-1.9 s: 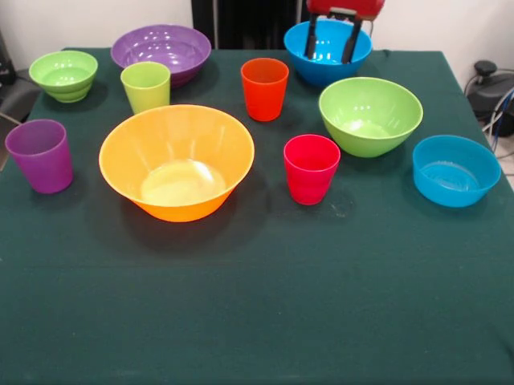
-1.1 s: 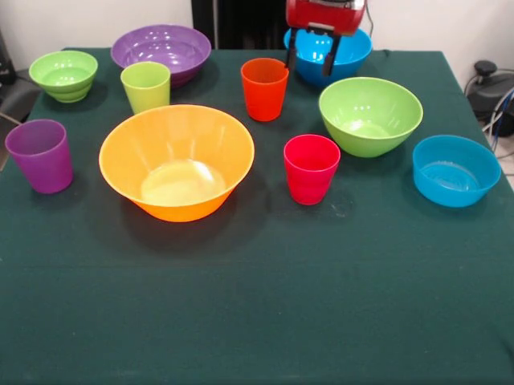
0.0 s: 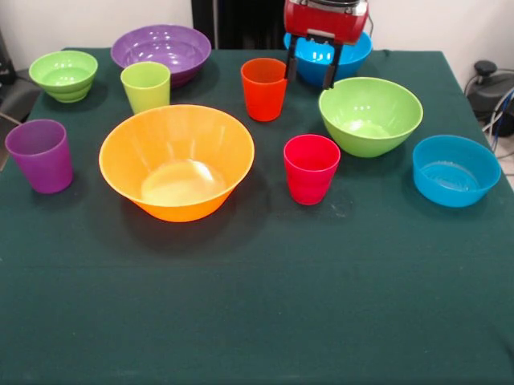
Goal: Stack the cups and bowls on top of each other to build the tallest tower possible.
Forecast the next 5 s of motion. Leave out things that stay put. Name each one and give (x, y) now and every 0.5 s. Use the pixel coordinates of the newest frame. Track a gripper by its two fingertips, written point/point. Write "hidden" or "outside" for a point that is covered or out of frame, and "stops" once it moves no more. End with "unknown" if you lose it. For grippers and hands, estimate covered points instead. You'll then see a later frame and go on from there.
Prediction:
gripper: (326, 87)/(298, 81) (336, 88)/(308, 81) (349, 90)/(322, 82) (336, 93)/(310, 85) (324, 102)/(299, 93) (314, 116)/(289, 107) (295, 134)/(271, 124) (292, 138)/(269, 128) (294, 139)/(270, 129) (298, 135)/(273, 124) (303, 125)/(279, 114)

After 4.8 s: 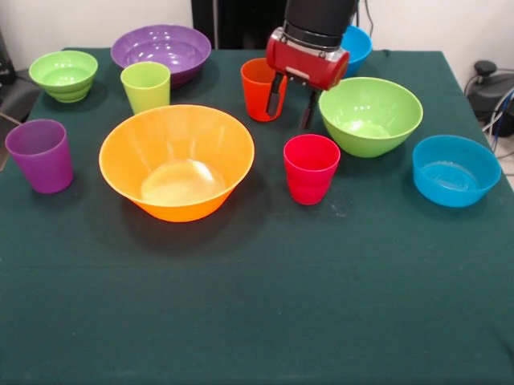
gripper: (303, 126)/(278, 115) (305, 114)/(280, 102) (304, 93)/(282, 82) (292, 93)/(271, 81) (290, 96)/(270, 84) (290, 99)/(270, 88) (286, 99)/(266, 87) (290, 97)/(270, 86) (292, 95)/(271, 84) (291, 91)/(272, 80) (288, 90)/(269, 78)

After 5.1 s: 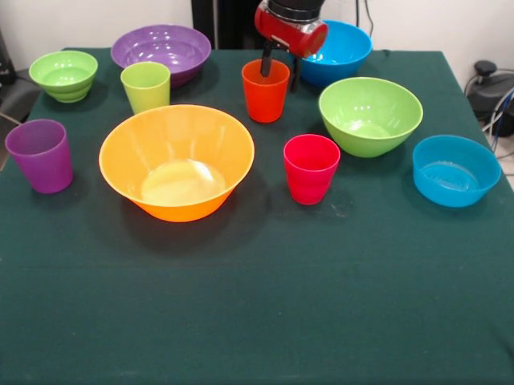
orange cup: (266, 91) (266, 91) (259, 88) (261, 83) (273, 80) (282, 87) (288, 99) (292, 84) (286, 70) (289, 74) (296, 83)
gripper: (288, 90)/(269, 78) (284, 97)/(266, 85) (277, 101)/(275, 100) (277, 98)/(277, 98) (289, 95)/(289, 95) (300, 101)/(300, 101) (307, 116)/(307, 116) (312, 104)/(312, 104) (305, 91)/(305, 91) (308, 95)/(308, 95) (316, 104)/(316, 104)

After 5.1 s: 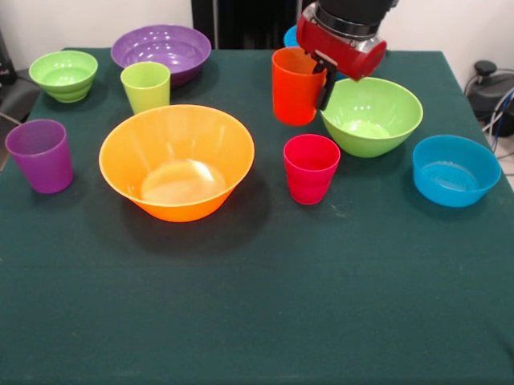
orange cup: (298, 85) (298, 95) (298, 100) (299, 102) (303, 104) (308, 105) (313, 112) (311, 129) (308, 141) (306, 152) (303, 163)
pink-red cup: (311, 168) (311, 168) (309, 167) (306, 165) (306, 166) (306, 166) (307, 163) (306, 163) (304, 170) (302, 177) (300, 189)
gripper: (316, 106)/(316, 106) (318, 117)/(318, 117) (316, 123)/(316, 123) (319, 124)/(319, 124) (321, 126)/(321, 126) (326, 128)/(326, 128) (334, 131)/(334, 131) (330, 152)/(330, 152) (328, 162)/(328, 162) (326, 176)/(326, 176) (326, 189)/(326, 189)

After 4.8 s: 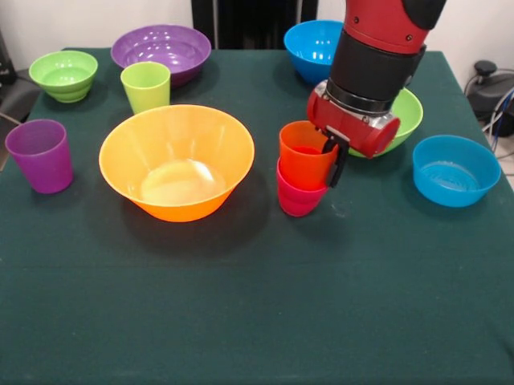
orange cup: (306, 158) (298, 170) (272, 187) (265, 189) (266, 191) (267, 201) (271, 209) (271, 213) (271, 213) (273, 212) (275, 209)
pink-red cup: (302, 184) (296, 198) (275, 217) (268, 219) (268, 221) (266, 229) (269, 238) (270, 242) (269, 242) (271, 242) (271, 238)
gripper: (326, 183)/(326, 183) (319, 197)/(319, 197) (293, 213)/(293, 213) (283, 216)/(283, 216) (285, 217)/(285, 217) (289, 229)/(289, 229) (294, 240)/(294, 240) stops

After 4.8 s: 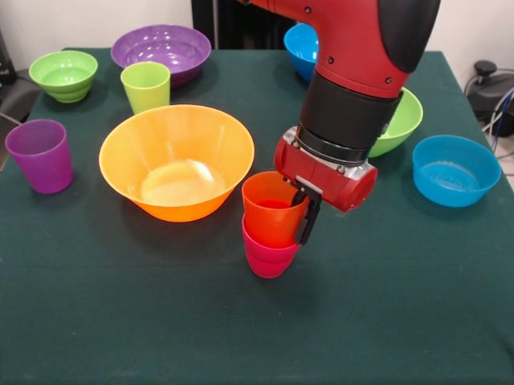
orange cup: (274, 211) (276, 205) (279, 198) (279, 198) (275, 202) (272, 205) (272, 205) (270, 203) (265, 204) stops
pink-red cup: (271, 241) (271, 234) (272, 227) (272, 227) (271, 227) (269, 227) (269, 227) (266, 224) stops
gripper: (295, 240)/(295, 240) (297, 234)/(297, 234) (300, 228)/(300, 228) (300, 227)/(300, 227) (310, 238)/(284, 218) (308, 235)/(283, 216) (308, 235)/(283, 216) (315, 225)/(290, 205) (319, 208)/(292, 189) (320, 192)/(292, 172) (312, 170)/(286, 151)

